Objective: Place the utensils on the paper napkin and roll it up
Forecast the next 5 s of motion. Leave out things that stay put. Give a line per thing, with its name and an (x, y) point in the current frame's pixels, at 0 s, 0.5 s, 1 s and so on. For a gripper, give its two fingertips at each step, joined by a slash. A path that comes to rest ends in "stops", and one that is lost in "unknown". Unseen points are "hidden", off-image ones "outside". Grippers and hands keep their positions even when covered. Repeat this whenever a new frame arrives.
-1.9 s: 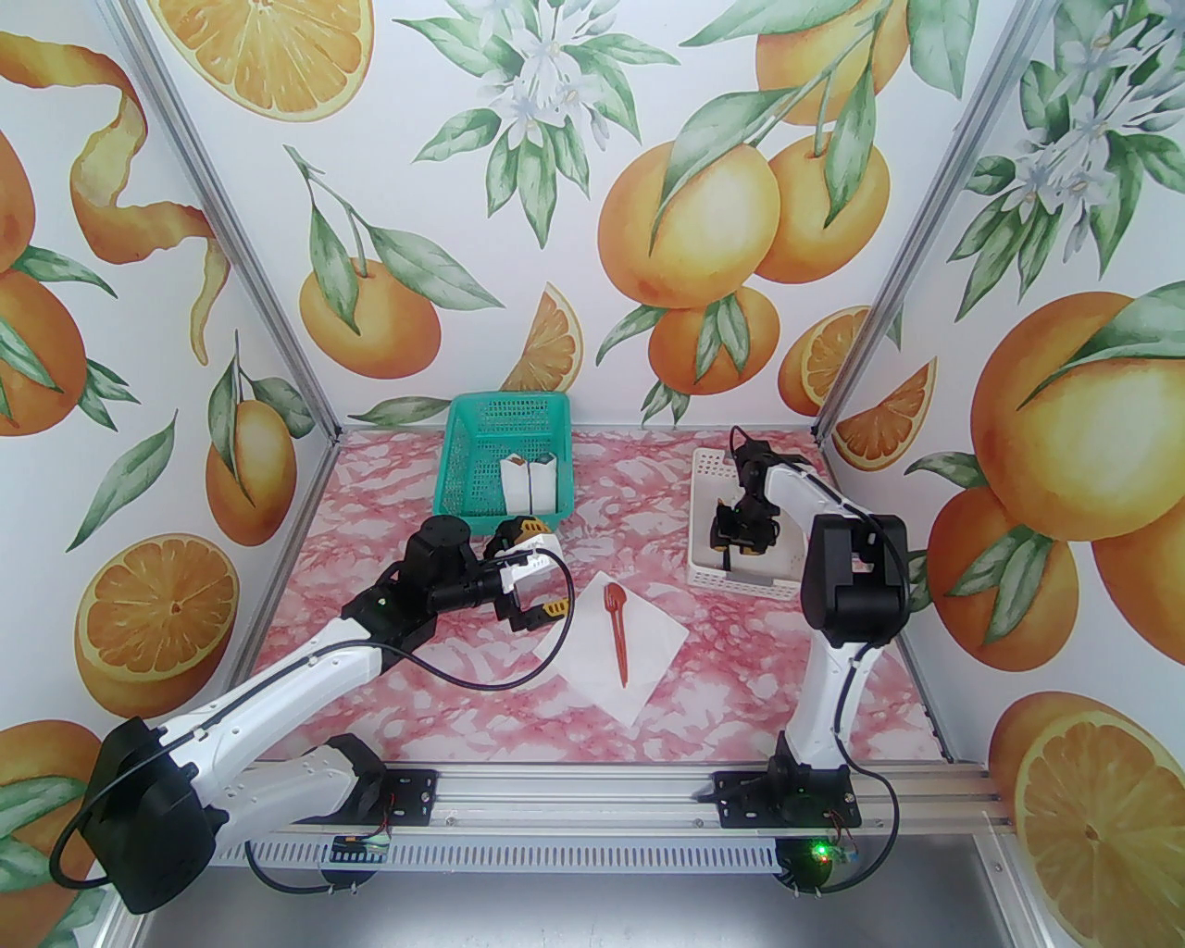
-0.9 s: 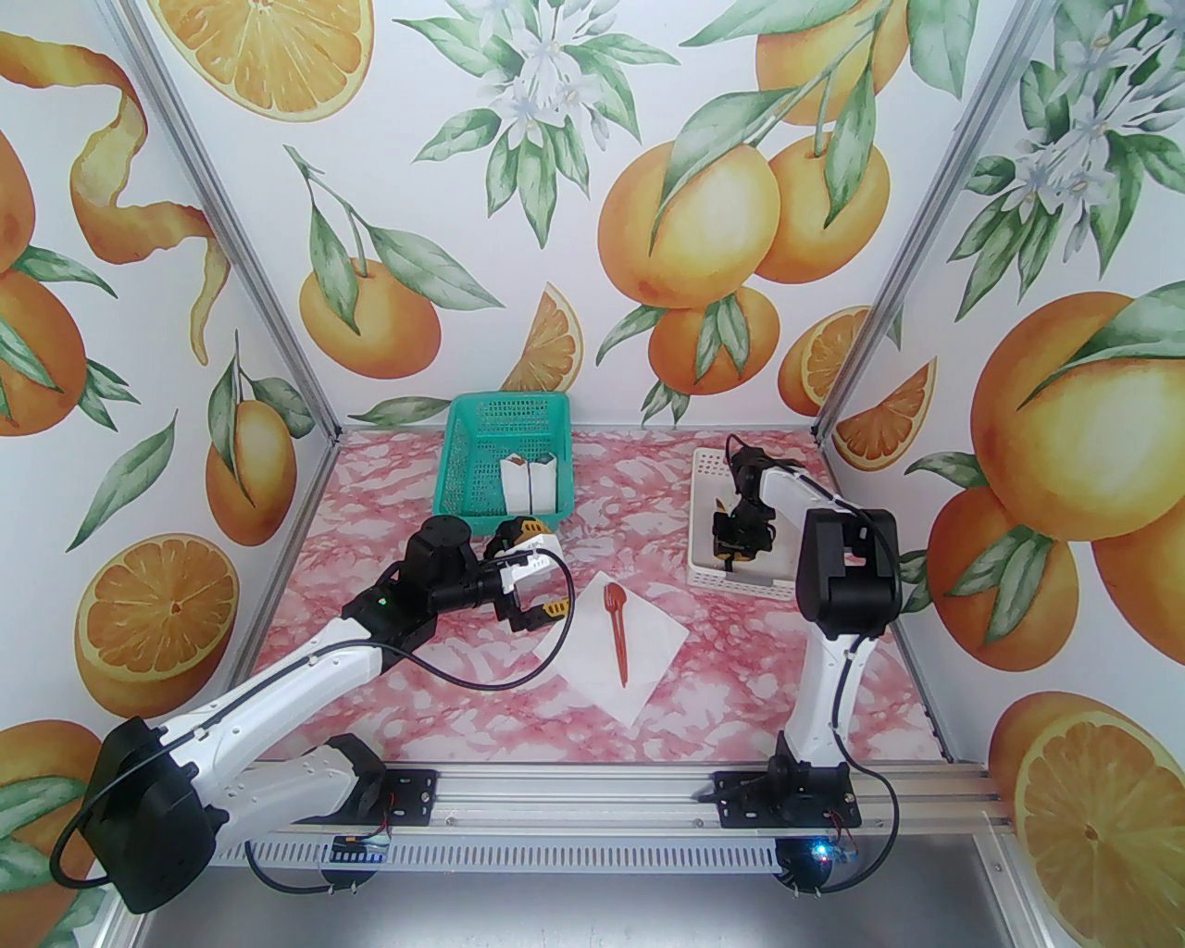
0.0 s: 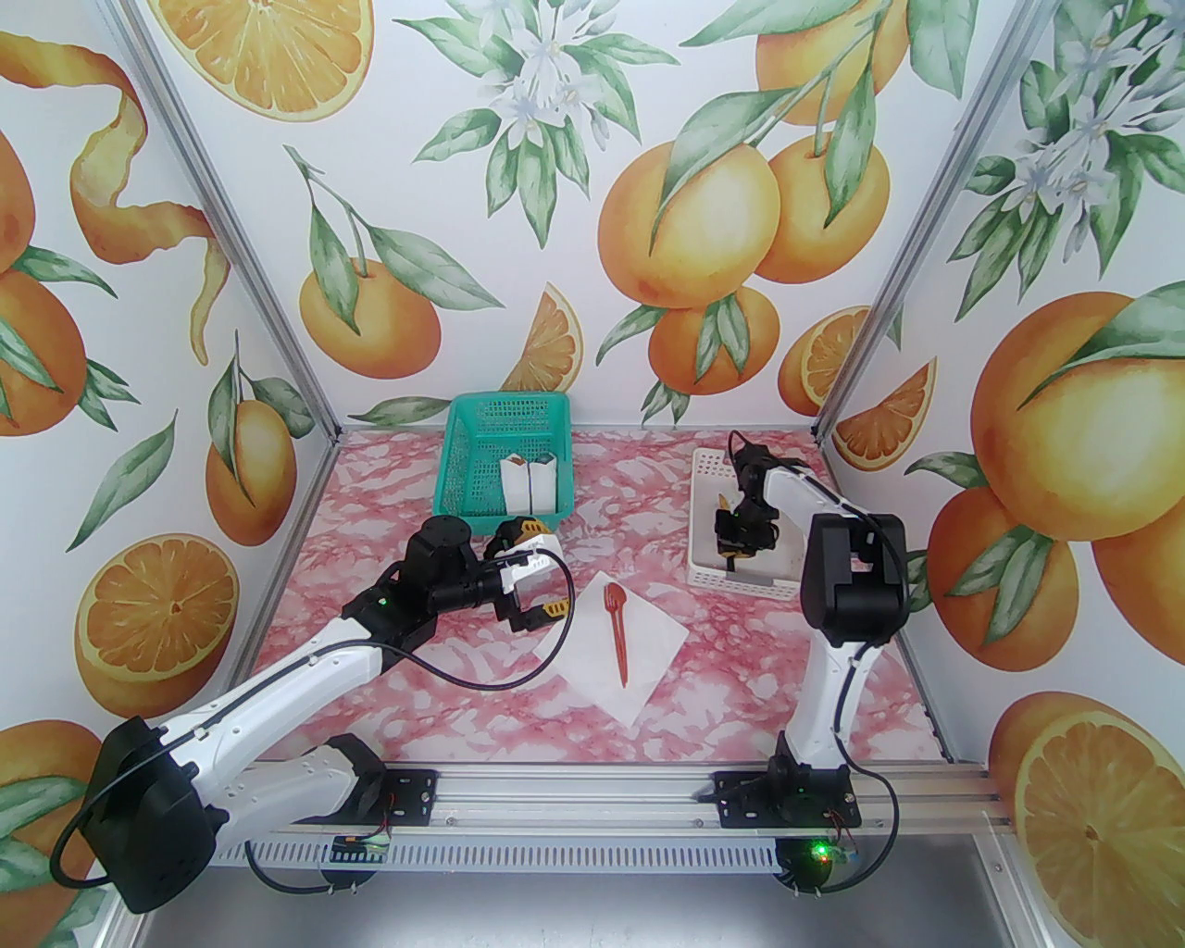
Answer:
black-handled gold knife: (728, 533) (731, 528) (735, 517) (732, 511) (720, 513) (672, 542) (634, 578) (609, 606) (604, 622) (606, 629) (608, 633)
right gripper: (724, 550)/(733, 552) (728, 543)/(737, 544) (731, 533)/(741, 535) (728, 531)/(738, 533) (716, 535)/(726, 537) (670, 565)/(679, 566) (632, 602)/(641, 603) (607, 628)/(616, 629) (601, 642)/(610, 644) (603, 648)/(612, 650) (604, 651)/(613, 653)

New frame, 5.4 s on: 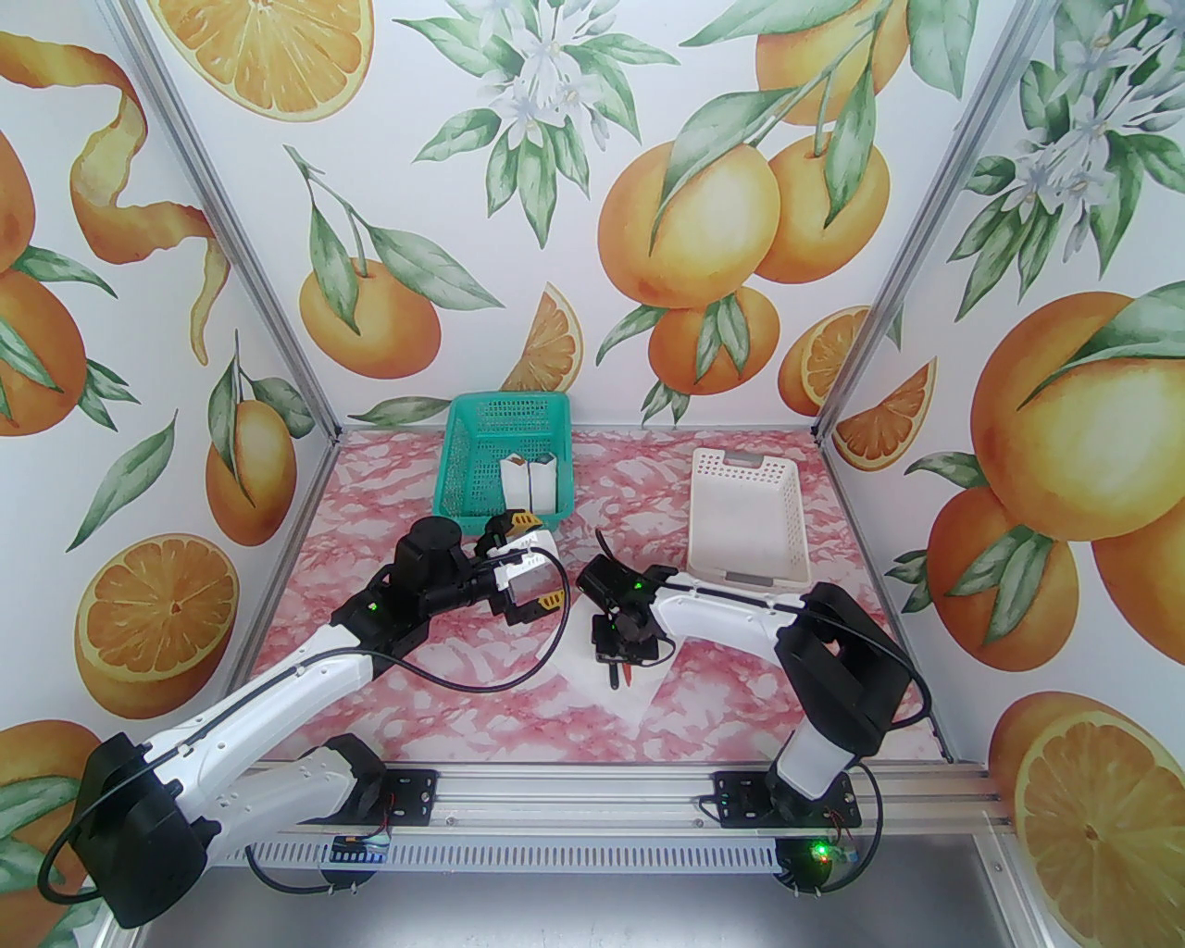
left gripper: (541, 522)/(565, 598) (539, 522)/(564, 598) (533, 520)/(561, 596) (528, 518)/(562, 592) (523, 516)/(562, 588) (520, 514)/(562, 585) (518, 513)/(561, 583) (517, 511)/(559, 582) (527, 534)/(564, 606) (541, 563)/(569, 638) (557, 597)/(575, 673)
right gripper: (605, 654)/(615, 655) (606, 644)/(622, 646) (613, 620)/(628, 622) (617, 632)/(631, 633) (621, 643)/(633, 645) (621, 649)/(633, 651) (615, 647)/(626, 649) (609, 645)/(620, 647) (631, 630)/(640, 634) (661, 612)/(668, 618) (688, 599)/(694, 607)

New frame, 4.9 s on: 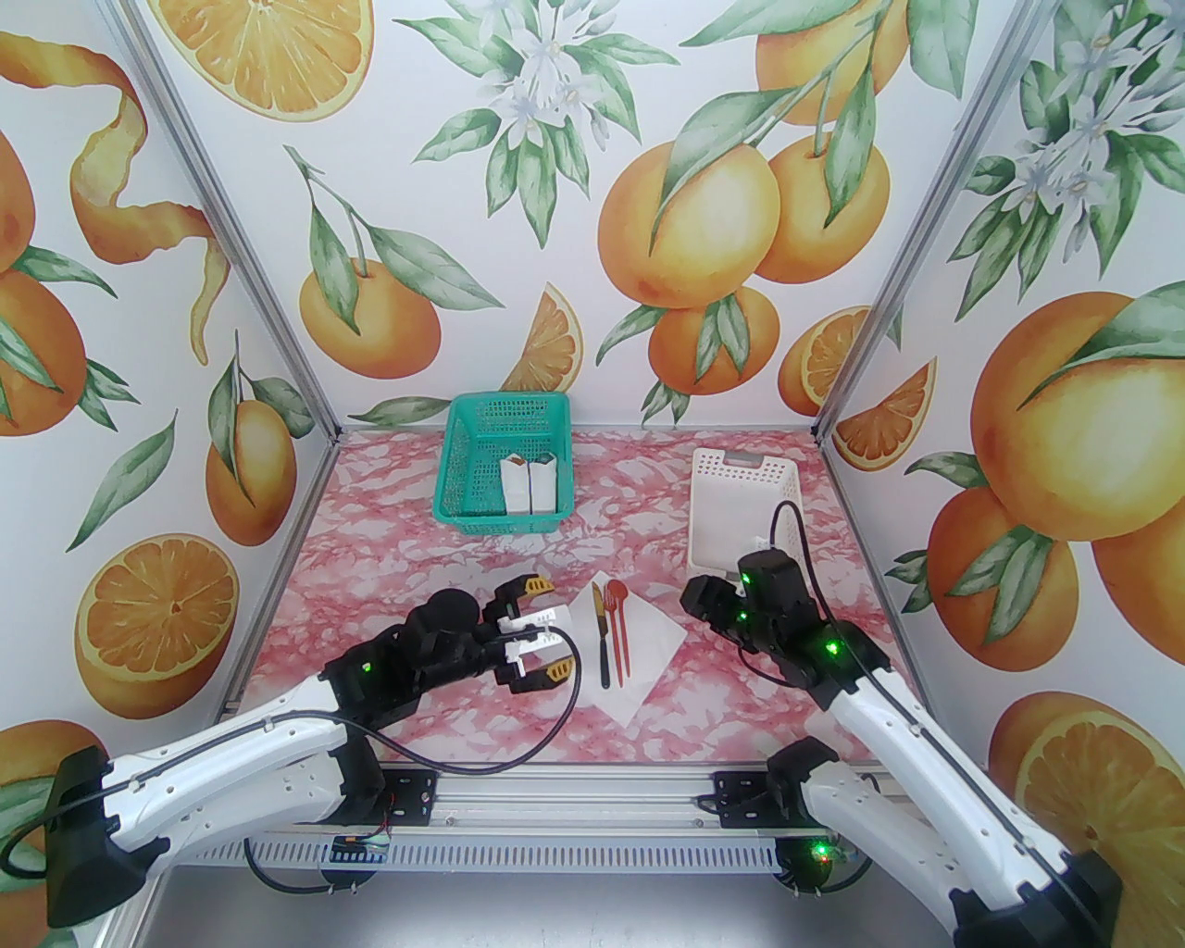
left gripper: (552, 587)/(574, 663) (580, 639)/(580, 718) (598, 667)/(591, 748) (615, 676)/(608, 750) (621, 671)/(616, 741) (623, 658)/(621, 725) (618, 638)/(619, 703) (618, 625)/(620, 692) (615, 623)/(620, 689) (615, 622)/(620, 689) (593, 613)/(608, 678)
right gripper: (685, 598)/(691, 605) (702, 604)/(707, 611) (702, 605)/(707, 613) (703, 609)/(709, 616) (704, 612)/(709, 620) (701, 621)/(707, 628) (685, 643)/(691, 650) (660, 667)/(665, 674) (642, 671)/(648, 677) stops

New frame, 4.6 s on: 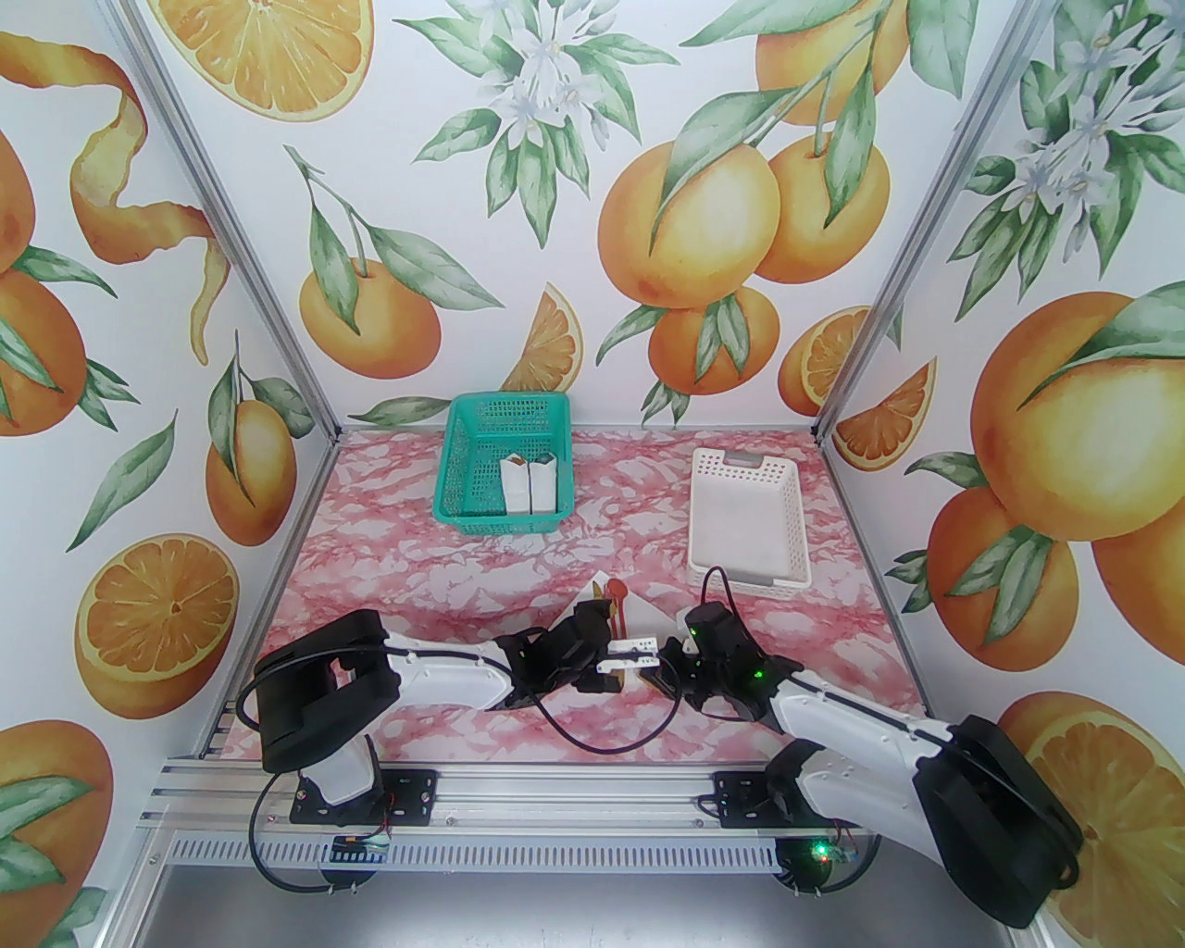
left gripper: (615, 622)/(620, 689) (588, 611)/(605, 675) (561, 599)/(590, 660) (545, 597)/(580, 658) (546, 609)/(577, 675) (548, 622)/(575, 691) (560, 626)/(585, 695) (575, 628)/(598, 697) (589, 631)/(612, 698) stops

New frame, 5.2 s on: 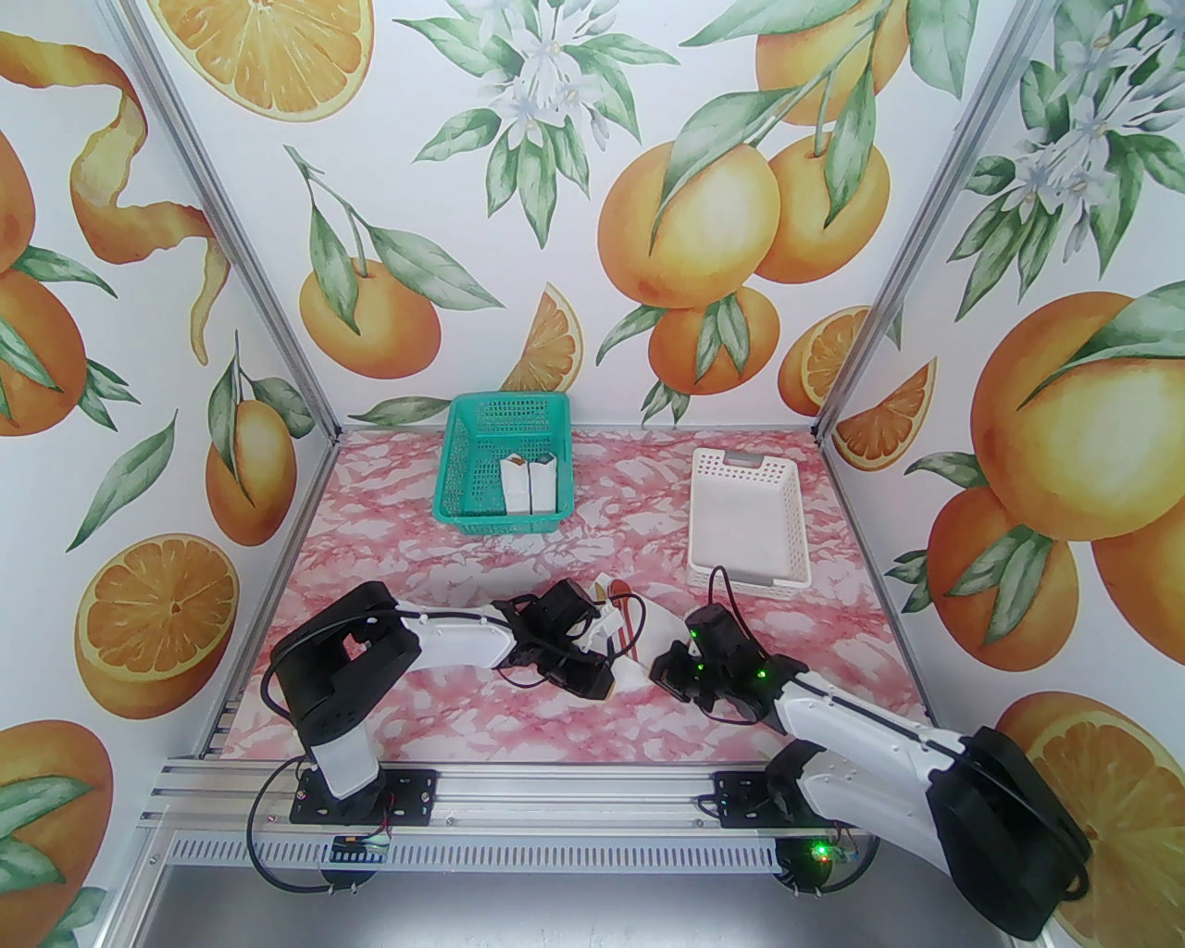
right gripper: (650, 674)/(655, 680) (635, 675)/(640, 682) (626, 676)/(631, 683) (629, 677)/(634, 685) (633, 680)/(639, 687) (647, 678)/(653, 685) (661, 676)/(666, 683) (668, 678)/(674, 685) (639, 683)/(645, 691) (627, 682)/(632, 689) (627, 684)/(632, 692)

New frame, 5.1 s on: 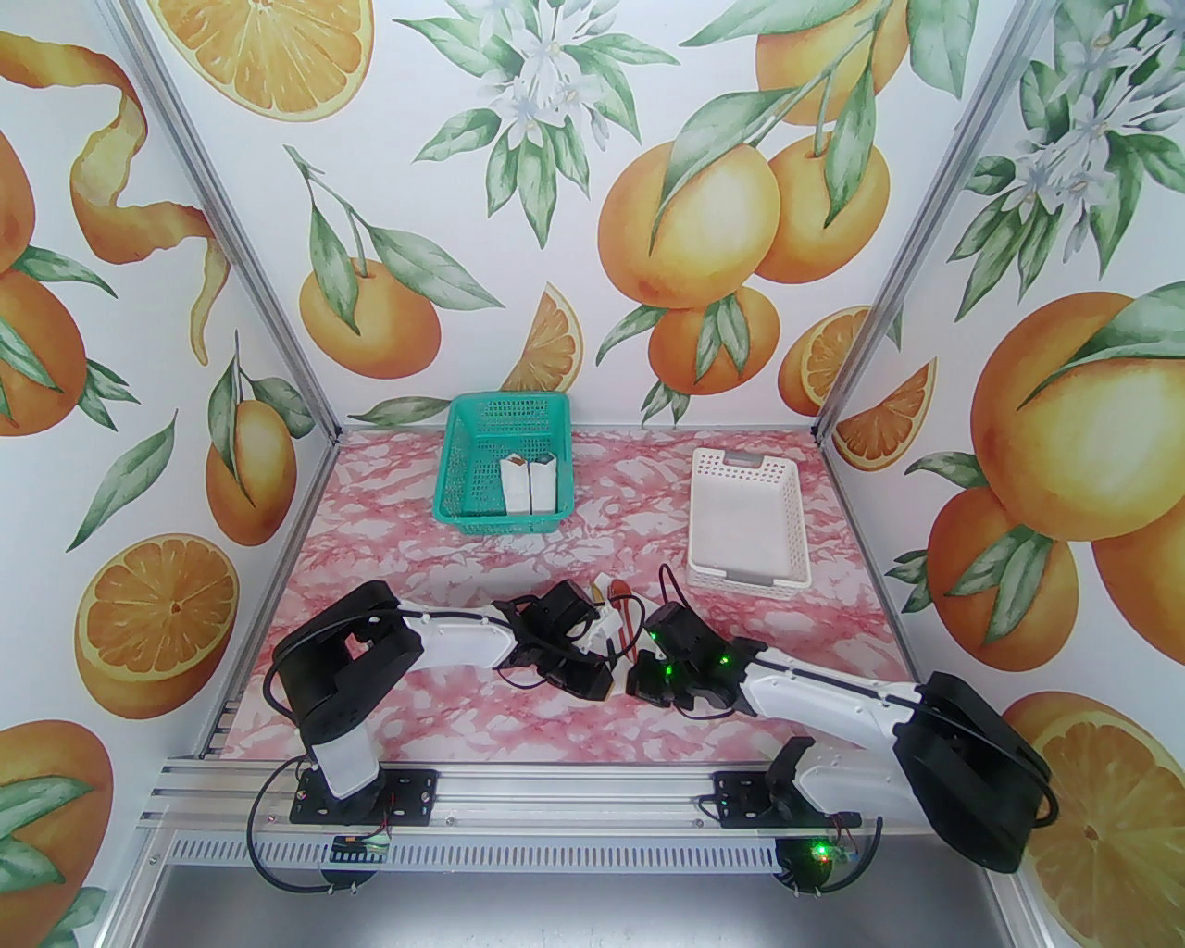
right gripper: (628, 685)/(633, 693) (644, 681)/(650, 689) (658, 674)/(665, 683) (670, 658)/(678, 668) (674, 636)/(683, 649) (668, 624)/(678, 641) (664, 621)/(675, 636) (661, 623)/(669, 633) (657, 627)/(662, 633) (644, 634)/(650, 639) (637, 635)/(643, 641)

